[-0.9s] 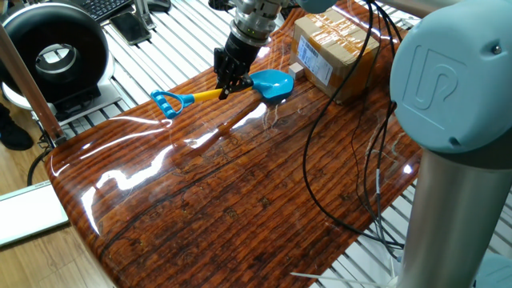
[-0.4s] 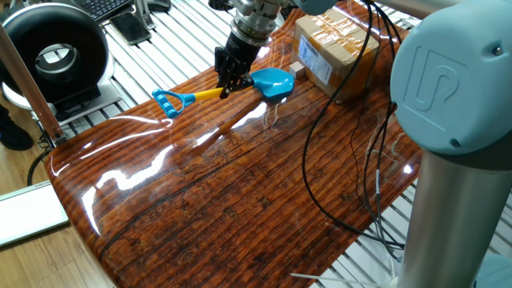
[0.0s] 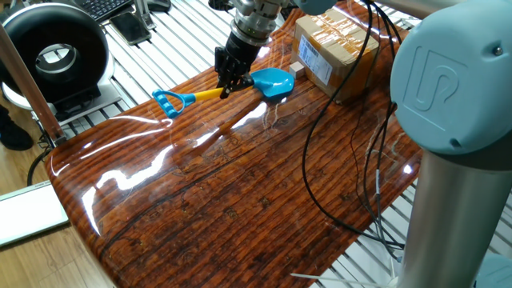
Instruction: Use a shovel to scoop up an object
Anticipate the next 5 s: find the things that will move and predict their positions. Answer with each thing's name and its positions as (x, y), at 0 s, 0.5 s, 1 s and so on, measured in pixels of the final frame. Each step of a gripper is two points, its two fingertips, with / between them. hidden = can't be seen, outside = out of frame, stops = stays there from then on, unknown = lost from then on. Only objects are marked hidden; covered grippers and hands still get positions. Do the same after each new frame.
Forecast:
blue and yellow toy shovel: (225, 92) (226, 92) (225, 97) (225, 101) stops
gripper: (227, 94)/(227, 94) (228, 94)/(227, 94) (227, 94)/(227, 94) (237, 100)/(222, 79) (240, 103)/(223, 81) (245, 101)/(229, 80) (248, 100)/(234, 79) (247, 95)/(241, 86) (250, 90)/(250, 90) (252, 90)/(252, 90) (247, 86)/(247, 85)

